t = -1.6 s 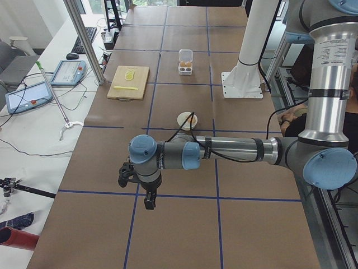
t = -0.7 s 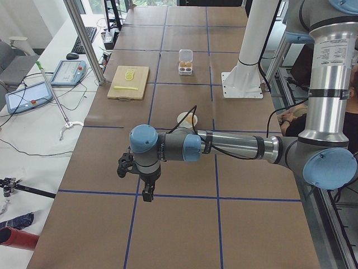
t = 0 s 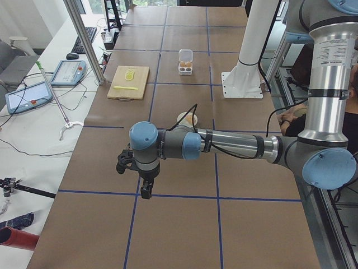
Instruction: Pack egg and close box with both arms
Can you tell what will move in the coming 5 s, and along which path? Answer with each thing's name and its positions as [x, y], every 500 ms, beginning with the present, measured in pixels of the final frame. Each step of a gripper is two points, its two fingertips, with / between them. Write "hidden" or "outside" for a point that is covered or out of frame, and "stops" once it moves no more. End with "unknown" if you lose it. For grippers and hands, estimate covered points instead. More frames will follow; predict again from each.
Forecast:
robot's left gripper: [148, 195]/[154, 175] [148, 187]/[154, 168] [150, 173]/[157, 155] [154, 150]/[166, 136] [167, 131]/[178, 120] [173, 118]/[183, 110] [178, 119]/[187, 111] [182, 120]/[190, 113] [184, 123]/[192, 115] stops

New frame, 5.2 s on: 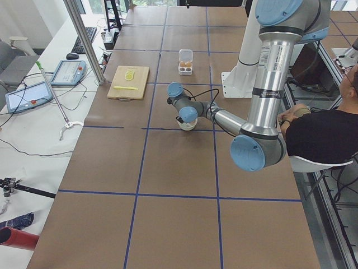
robot's left gripper: [187, 123]/[194, 116] [187, 123]/[194, 116] [187, 123]/[194, 116] [187, 123]/[193, 117] [184, 124]/[191, 118] [185, 125]/[191, 118] [186, 124]/[191, 119] [186, 121]/[191, 116] [184, 115]/[190, 111] [179, 102]/[184, 97] [185, 83]/[188, 78]

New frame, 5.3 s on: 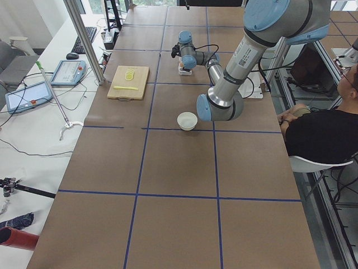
robot's left gripper: [189, 72]/[191, 67] [188, 66]/[190, 61] [188, 67]/[190, 61] [186, 68]/[189, 59] [183, 71]/[187, 62] [174, 80]/[180, 72] [158, 98]/[167, 90] [146, 114]/[158, 108] [138, 132]/[151, 123] [130, 161]/[142, 147] [138, 176]/[147, 158]
robot's right gripper: [188, 11]/[187, 8] [188, 11]/[187, 8] [188, 11]/[187, 8] [188, 11]/[187, 8] [187, 13]/[187, 11] [181, 27]/[181, 24] [179, 50]/[181, 47] [184, 64]/[187, 61] [177, 43]/[182, 42] [177, 19]/[181, 17] [184, 8]/[185, 4]

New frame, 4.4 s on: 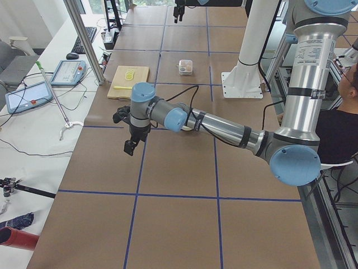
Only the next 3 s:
robot's left gripper: [132, 154]/[143, 141] [135, 174]/[144, 157] [144, 180]/[152, 162] [147, 189]/[154, 170] [155, 193]/[160, 174] [156, 194]/[160, 174] [154, 191]/[159, 172]
robot's right gripper: [176, 25]/[180, 24] [183, 9]/[184, 6] [187, 6]/[187, 2] stops

